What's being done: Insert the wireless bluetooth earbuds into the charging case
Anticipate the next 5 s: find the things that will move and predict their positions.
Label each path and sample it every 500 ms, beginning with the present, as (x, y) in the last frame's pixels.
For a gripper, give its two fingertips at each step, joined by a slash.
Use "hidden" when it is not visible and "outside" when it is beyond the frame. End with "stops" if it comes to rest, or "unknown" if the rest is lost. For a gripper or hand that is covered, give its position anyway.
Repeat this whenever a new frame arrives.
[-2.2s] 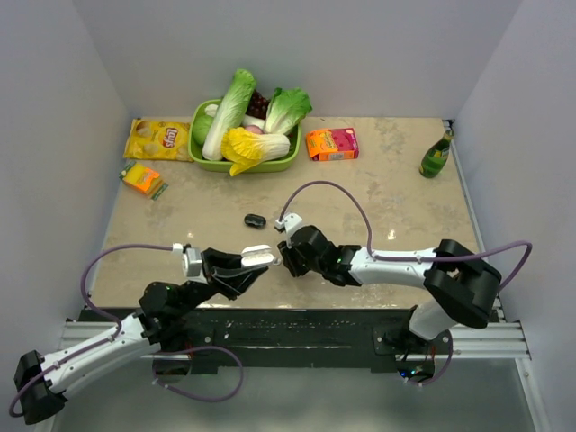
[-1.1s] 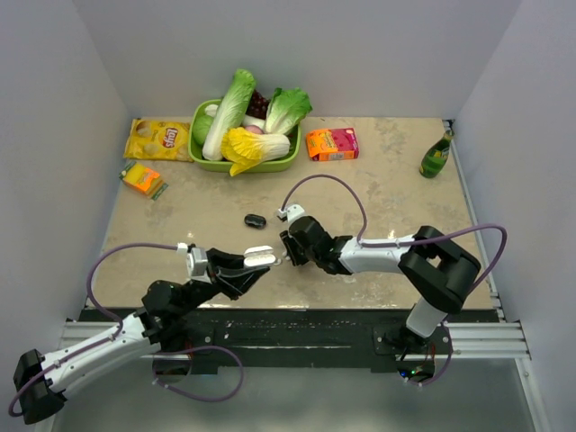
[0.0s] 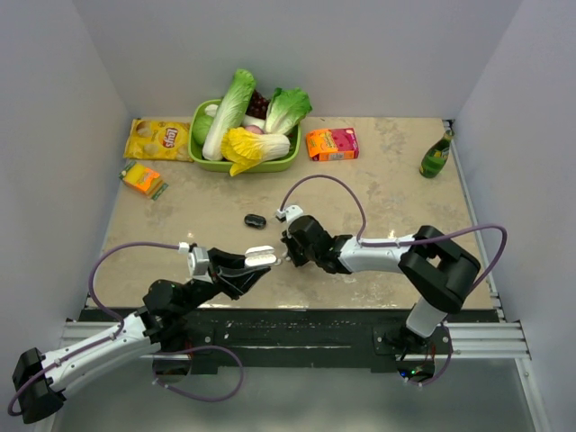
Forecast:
white charging case: (260, 257) (263, 257) (263, 257) (260, 257) (257, 257) (250, 256) (244, 256) (247, 256) stops
robot's left gripper: (266, 258)/(269, 265) (268, 258)/(271, 266) (268, 258)/(272, 265) (268, 258)/(271, 265) (263, 257)/(267, 265) (252, 255)/(255, 263) (252, 255)/(255, 264) stops
robot's right gripper: (289, 252)/(289, 252) (298, 244)/(307, 240) (287, 257)/(297, 249) (286, 260)/(296, 252) (284, 239)/(300, 229) (295, 231)/(313, 221) (298, 225)/(322, 216) (302, 264)/(304, 263) (285, 273)/(285, 273) (273, 269)/(278, 264) (269, 263)/(275, 258)

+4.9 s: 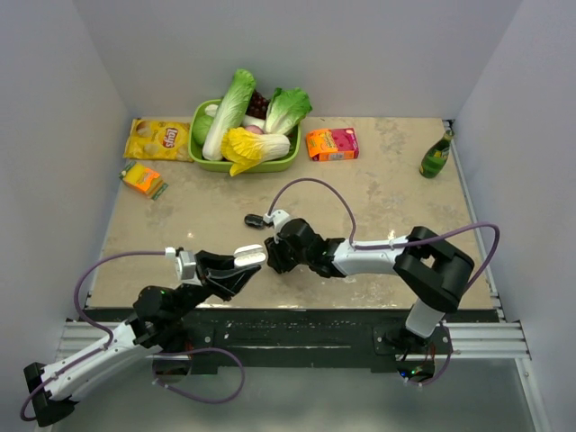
white charging case: (250, 256) (250, 256) (251, 256) (251, 256) (268, 259) (287, 271) (289, 278) (289, 279) (288, 278) (287, 274) (284, 276)
white earbud: hidden hidden hidden hidden (304, 229) (306, 274) (302, 282) (299, 283) (296, 283) (294, 280) (291, 280)
robot's left gripper: (256, 256)/(260, 264) (256, 256)/(260, 264) (257, 257)/(260, 264) (257, 257)/(261, 264) (275, 262)/(278, 270) (294, 274)/(294, 284) (295, 281)/(294, 291) (297, 283)/(296, 292) (297, 282)/(295, 291) (296, 275)/(295, 285) (291, 275)/(290, 286)
robot's right gripper: (268, 263)/(274, 258) (270, 262)/(276, 256) (274, 256)/(278, 253) (289, 241)/(289, 241) (301, 232)/(302, 232) (310, 274)/(310, 274) (304, 281)/(304, 281) (300, 281)/(300, 280) (299, 280)/(299, 279) (298, 286)/(300, 270) (327, 237)/(341, 218)

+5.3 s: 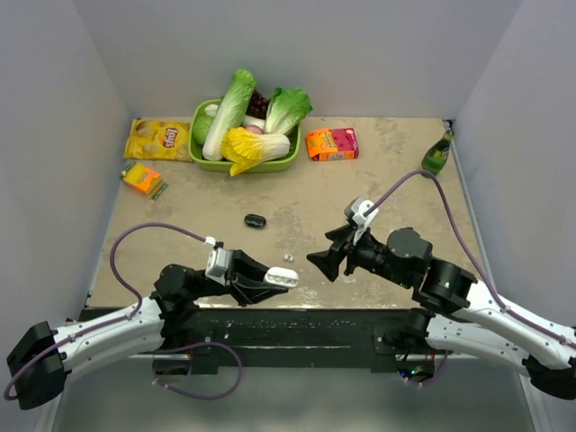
robot's right gripper: (307, 255)/(324, 234) (291, 269)/(306, 238) (288, 278)/(302, 248) (288, 274)/(304, 245) (286, 275)/(302, 246) (286, 276)/(300, 247) (305, 228)/(331, 215) (305, 247)/(305, 247) (295, 252)/(295, 252) (290, 263)/(291, 262) (290, 255)/(290, 255)

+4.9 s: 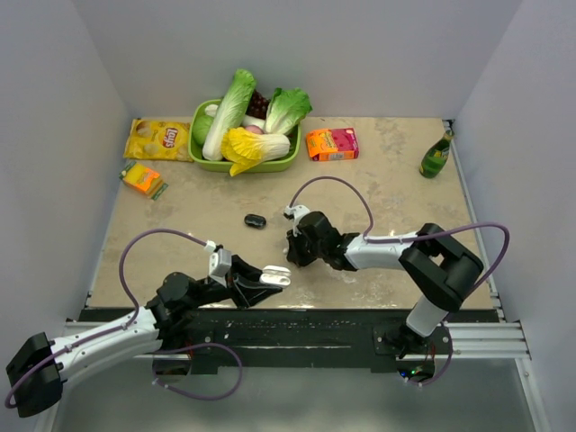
robot's right gripper: (289, 257)/(289, 257) (294, 246)/(294, 246) (296, 237)/(302, 235) (280, 247)/(293, 239) (278, 246)/(290, 238) (277, 248)/(289, 240) (281, 245)/(292, 238) (286, 242)/(293, 238) (292, 238)/(293, 238) (307, 207)/(308, 207) (292, 266)/(292, 266)

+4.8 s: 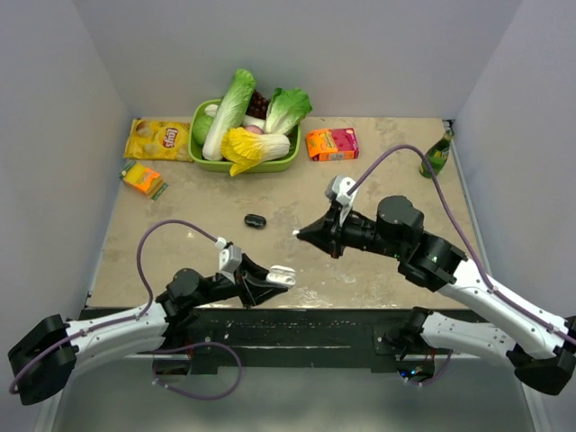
white charging case: (281, 276) (285, 278) (286, 281) (286, 284) (286, 284) (286, 285) (286, 283) (286, 280) (285, 279) (284, 280) (287, 257)
white earbud: (288, 281) (291, 283) hidden (293, 291) (293, 291) (293, 292) hidden (293, 284) (293, 284) hidden hidden
white earbud: (296, 232) (294, 269) (289, 287) (284, 284) (280, 283) (279, 285) (278, 282) (280, 281) (279, 281) hidden hidden
robot's left gripper: (285, 279)/(287, 287) (292, 281)/(292, 289) (293, 284)/(293, 293) (293, 286)/(292, 295) (292, 287)/(292, 296) (292, 287)/(292, 297) (292, 284)/(292, 293) (291, 282)/(291, 291) (291, 281)/(291, 290) (290, 279)/(291, 288) (289, 259)/(293, 265)
robot's right gripper: (298, 233)/(298, 233) (295, 282)/(295, 281) (291, 286)/(291, 285) (285, 283)/(286, 283) (282, 281)/(283, 280) (280, 283)/(280, 283) (280, 282)/(282, 273) (299, 239)/(299, 238) (290, 258)/(290, 257) (285, 267)/(285, 267) (318, 242)/(321, 240)

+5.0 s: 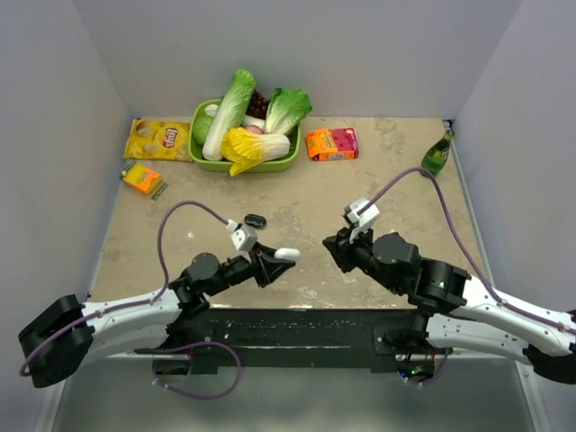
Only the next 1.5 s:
white charging case: (287, 255) (293, 224) (290, 227) (285, 230)
robot's left gripper: (290, 255)/(294, 261) (290, 231)/(296, 232) (281, 228)/(299, 231) (242, 217)/(268, 209)
robot's right gripper: (321, 241)/(324, 239) (319, 253)/(328, 248) (321, 256)/(330, 251) (319, 252)/(335, 245)

